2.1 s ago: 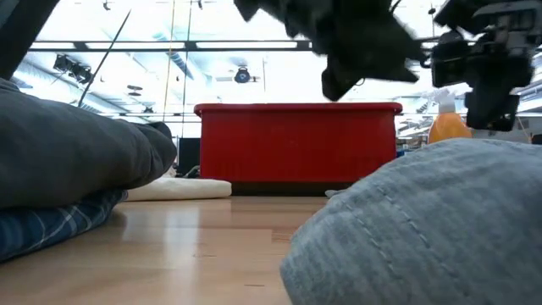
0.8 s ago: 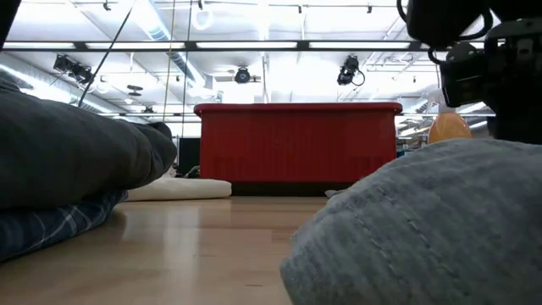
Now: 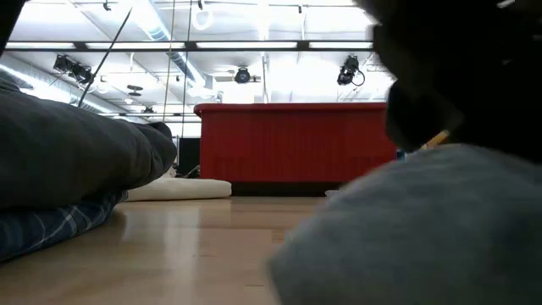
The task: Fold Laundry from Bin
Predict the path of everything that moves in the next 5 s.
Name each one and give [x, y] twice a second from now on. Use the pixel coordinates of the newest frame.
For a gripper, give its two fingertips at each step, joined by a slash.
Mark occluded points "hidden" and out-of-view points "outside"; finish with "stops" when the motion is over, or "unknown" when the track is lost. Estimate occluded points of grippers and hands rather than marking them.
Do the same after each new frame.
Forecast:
light gray garment: [436, 229] [444, 202] [451, 174] [457, 152] [457, 148] [453, 144] [450, 149] [449, 155] [435, 170] [419, 167] [402, 159]
robot's left gripper: outside outside [507, 46]/[513, 39] [442, 101]/[445, 98] [406, 112]/[408, 109] [377, 131]/[379, 129] [375, 132]/[376, 130] [372, 134]/[373, 132] [371, 134]/[372, 132] [369, 135]/[370, 134] [349, 122]/[350, 121]
robot's right gripper: [525, 162]/[529, 171] outside [513, 62]/[514, 78] outside/[509, 6] [499, 73]/[496, 85] outside outside/[540, 48] outside/[499, 53] [525, 156]/[508, 155] [480, 62]/[480, 62] [450, 83]/[450, 83]

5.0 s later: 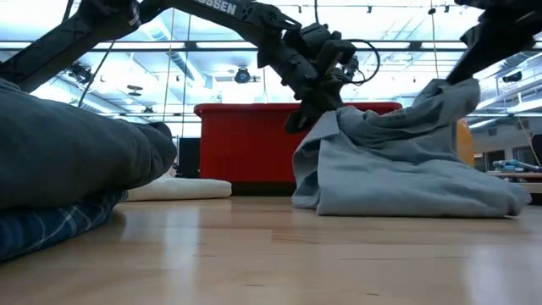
light gray garment: [402, 159] [383, 157] [374, 162] [366, 168] [363, 176] [360, 183] [358, 188] [358, 188] [358, 188] [358, 188] [370, 170]
robot's left gripper: [349, 122]/[350, 121] [350, 114]/[351, 112] [340, 121]/[341, 121] [340, 130]/[341, 129] [344, 128]/[345, 128] [341, 129]/[348, 130] [329, 142]/[332, 136] [313, 187]/[306, 193] [306, 189]/[300, 195] [301, 205]/[297, 207] [303, 159]/[303, 159]
robot's right gripper: [450, 83]/[450, 83] [430, 96]/[430, 96] [416, 105]/[417, 105] [404, 120]/[405, 119] [410, 124]/[412, 123] [402, 127]/[412, 124] [395, 133]/[400, 138] [400, 158]/[398, 160] [399, 187]/[393, 183] [403, 213]/[400, 207] [424, 172]/[424, 172]

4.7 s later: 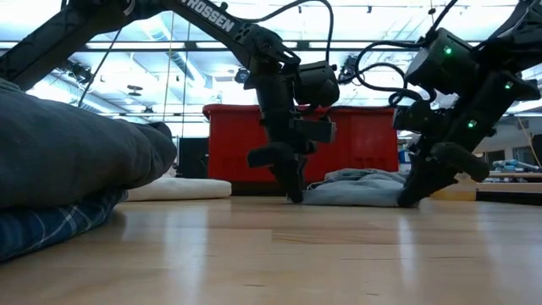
light gray garment: [358, 188] [379, 158] [415, 150] [443, 154] [449, 190] [449, 198] stops
robot's left gripper: [298, 204]/[297, 204] [316, 132]/[316, 132] [334, 121]/[334, 121] [371, 113]/[371, 110] [362, 125]/[372, 106] [358, 143]/[367, 136] [352, 143]/[359, 133] [357, 137]/[361, 127] [365, 142]/[369, 131] [376, 154]/[379, 144] [371, 142]/[377, 131]
robot's right gripper: [404, 208]/[403, 208] [435, 126]/[435, 126] [483, 85]/[482, 87] outside outside/[540, 95] [517, 138]/[506, 144] [452, 119]/[465, 125] [465, 151]/[485, 155] [479, 174]/[513, 173] [486, 190]/[500, 188] [476, 142]/[477, 142]

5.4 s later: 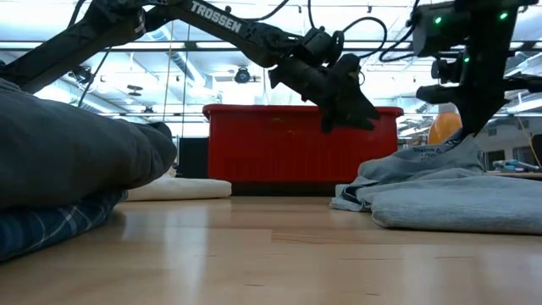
light gray garment: [449, 191] [447, 194] [447, 197] [444, 197] [442, 197] [439, 197] [439, 197] [436, 197] [434, 198] [430, 201] [426, 203]
robot's left gripper: [376, 125]/[381, 114] [375, 129]/[379, 116] [379, 174]/[383, 167] [384, 132]/[385, 132] [365, 177]/[369, 176] [336, 173]/[345, 174] [367, 148]/[366, 138] [400, 188]/[403, 180] [401, 150]/[404, 135] [407, 210]/[417, 202] [390, 191]/[397, 175]
robot's right gripper: [470, 139]/[471, 138] [451, 160]/[459, 159] [442, 140]/[454, 142] [440, 130]/[452, 133] [426, 123]/[437, 127] [425, 117]/[435, 123] [441, 157]/[451, 163] [442, 171]/[451, 173] [443, 154]/[451, 161] [447, 194]/[455, 197] [446, 174]/[454, 181]

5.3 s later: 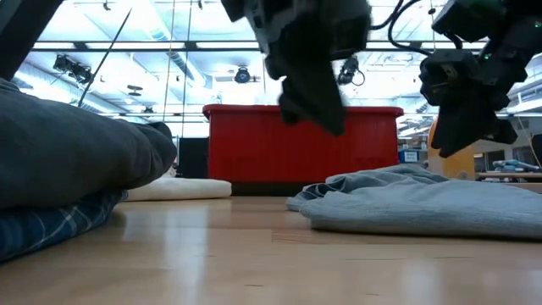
light gray garment: [423, 205] [423, 205] [423, 205] [423, 205] [422, 203] [419, 199] [421, 199] [421, 199] [421, 201] [420, 197] [421, 191]
robot's left gripper: [340, 131]/[342, 116] [304, 190]/[308, 186] [319, 180]/[323, 175] [303, 187]/[304, 181] [315, 180]/[316, 174] [331, 171]/[333, 164] [347, 194]/[353, 188] [357, 190]/[365, 184] [351, 196]/[361, 191] [355, 191]/[364, 187] [389, 163]/[396, 156]
robot's right gripper: [434, 148]/[442, 157] [438, 137]/[445, 148] [383, 121]/[381, 128] [342, 168]/[341, 173] [343, 209]/[343, 209] [359, 159]/[358, 159] [372, 150]/[372, 155] [367, 153]/[371, 157] [355, 180]/[357, 180] [357, 149]/[357, 149] [364, 123]/[364, 123]

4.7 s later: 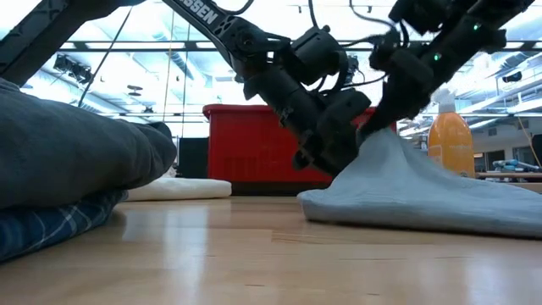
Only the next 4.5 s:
robot's left gripper: [361, 184]/[369, 180] [405, 154]/[410, 144] [381, 169]/[387, 157] [339, 161]/[343, 152] [335, 185]/[341, 182] [357, 196]/[360, 195] [348, 188]/[348, 188] [337, 192]/[339, 192] [334, 149]/[342, 142] [321, 192]/[330, 175]
robot's right gripper: [364, 134]/[364, 134] [365, 131]/[366, 132] [365, 130]/[366, 133] [375, 120]/[376, 129] [409, 116]/[409, 127] [447, 152]/[449, 161] [476, 181]/[478, 191] [474, 180]/[477, 190] [460, 160]/[465, 172] [448, 158]/[452, 169]

